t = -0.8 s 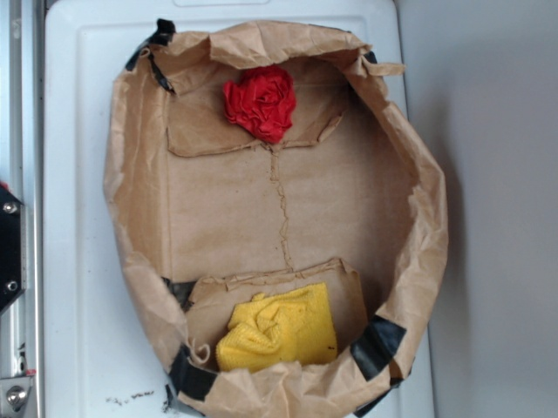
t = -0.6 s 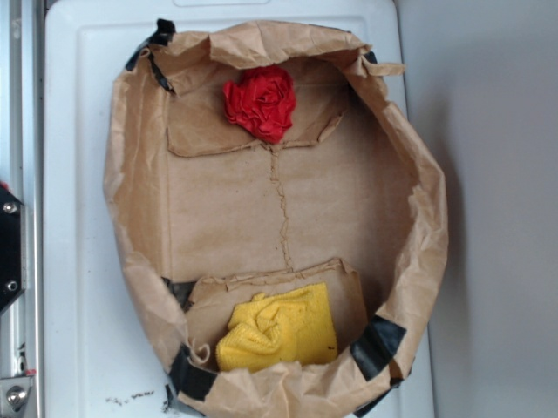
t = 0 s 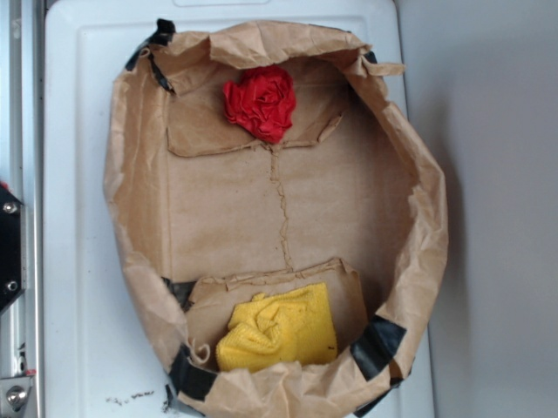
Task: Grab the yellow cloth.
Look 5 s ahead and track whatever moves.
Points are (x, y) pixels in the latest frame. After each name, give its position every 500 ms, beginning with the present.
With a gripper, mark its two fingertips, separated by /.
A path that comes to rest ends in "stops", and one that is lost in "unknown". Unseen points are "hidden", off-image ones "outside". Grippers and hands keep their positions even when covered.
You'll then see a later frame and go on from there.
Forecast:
yellow cloth: (279, 331) (279, 331) (279, 331) (279, 331) (279, 331) (279, 331) (279, 336) (278, 342) (278, 343) (279, 339) (278, 335)
robot gripper: outside (126, 338)/(126, 262) (328, 319)/(330, 246) (334, 317)/(335, 244) (306, 296)/(309, 239) (273, 311)/(288, 261) (267, 343)/(289, 300) (261, 354)/(288, 312) (262, 354)/(285, 320) (269, 337)/(281, 320) (256, 260)/(266, 244)

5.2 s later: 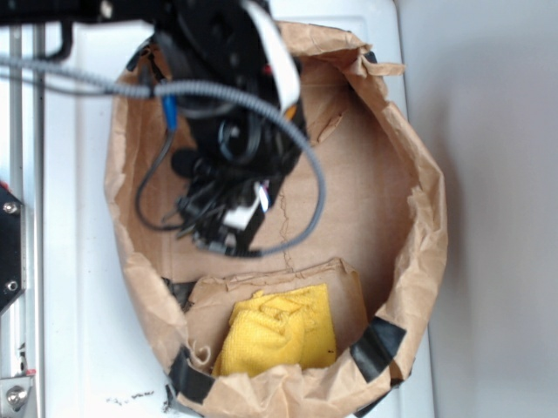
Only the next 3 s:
yellow cloth: (277, 334) (277, 334) (277, 335) (275, 338) (274, 341) (275, 306) (276, 271)
robot gripper: (249, 223)/(259, 206) (270, 214)/(282, 190) (268, 285)/(290, 239) (251, 319)/(278, 275) (234, 354)/(267, 311) (245, 299)/(267, 270) (255, 245)/(268, 229)

